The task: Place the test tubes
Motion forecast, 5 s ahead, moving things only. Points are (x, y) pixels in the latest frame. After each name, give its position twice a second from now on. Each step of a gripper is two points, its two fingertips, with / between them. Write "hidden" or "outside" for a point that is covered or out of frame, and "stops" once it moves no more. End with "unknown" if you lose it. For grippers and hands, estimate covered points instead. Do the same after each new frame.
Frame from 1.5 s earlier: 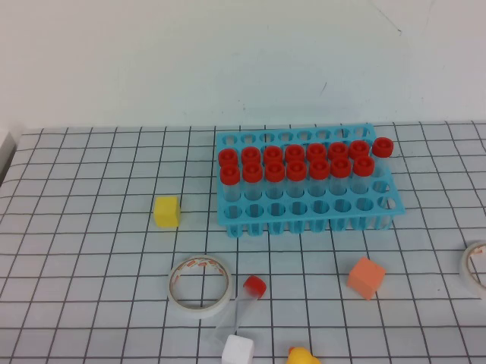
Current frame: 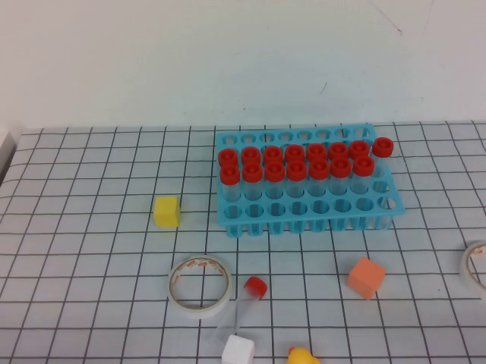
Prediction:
right gripper: outside outside outside outside (401, 314)/(397, 303) (262, 318)/(256, 301) (237, 316)/(237, 291) (232, 306)/(254, 294) (238, 301)/(256, 291) (236, 291)/(252, 283) (234, 282)/(249, 275)

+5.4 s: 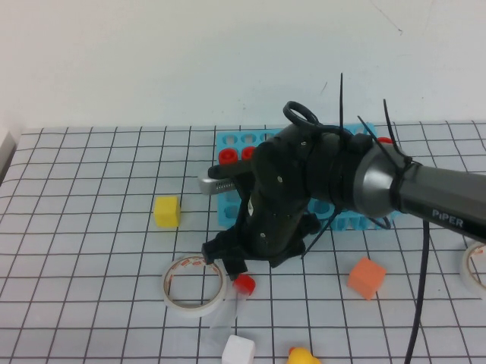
clear test tube with red cap: (230, 311) (233, 312) (239, 318) (256, 324) hidden hidden hidden hidden (287, 238) (228, 260) (195, 259)
white cube: (238, 352) (239, 352) (251, 355) (277, 358) (282, 356) stops
left gripper: outside outside outside outside outside outside outside outside (142, 209)/(172, 240) (148, 204)/(186, 248) (153, 209)/(184, 244)
right gripper: (232, 274)/(246, 268) (227, 293)/(261, 290) (228, 307)/(266, 306) (242, 310)/(267, 310) (227, 227)/(252, 229) (196, 178)/(226, 181) (208, 187)/(239, 183) (230, 208)/(262, 193) (253, 228)/(286, 204) (193, 255)/(224, 222) (166, 258)/(191, 221)

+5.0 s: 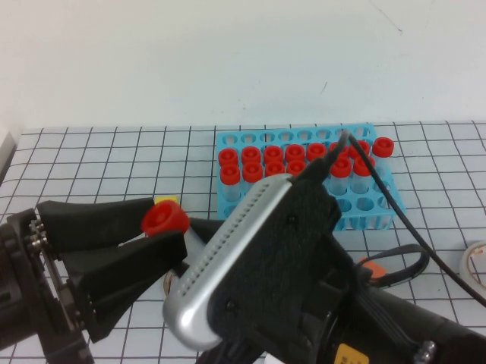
clear test tube with red cap: (195, 259) (187, 264) (183, 255) (181, 247) (179, 250) (164, 238) (146, 223) (128, 209) (110, 196) (166, 195) (314, 188)
left gripper: (153, 209)/(184, 244) (153, 208)/(176, 232) (148, 200)/(173, 223) (145, 193)/(170, 215) (147, 196)/(172, 220) (135, 187)/(162, 213) (120, 177)/(149, 204) (104, 166)/(136, 192) (86, 153)/(120, 174) (146, 152)/(177, 169) (308, 152)/(337, 167)
right gripper: (166, 258)/(191, 221) (153, 266)/(181, 231) (148, 257)/(177, 222) (145, 250)/(175, 215) (157, 259)/(195, 207) (207, 271)/(252, 218) outside outside outside outside outside

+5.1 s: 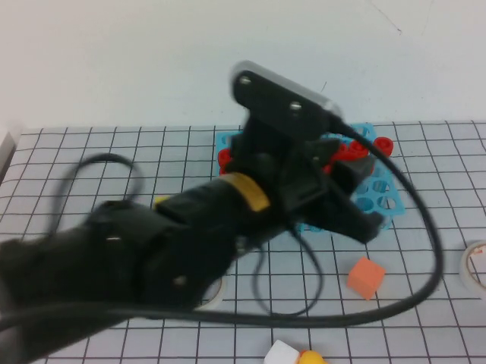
clear test tube with red cap: (345, 187) (412, 168) (400, 167) (391, 166) (391, 168) (392, 169) (388, 173) (385, 179) (384, 184) stops
left gripper: (343, 152)/(371, 166) (414, 130)/(438, 143) (404, 131)/(426, 141) (395, 132)/(416, 141) (395, 135)/(416, 144) (396, 136)/(416, 146) (389, 141)/(411, 151) (367, 96)/(390, 107) (308, 29)/(331, 38) (166, 12)/(194, 20) outside

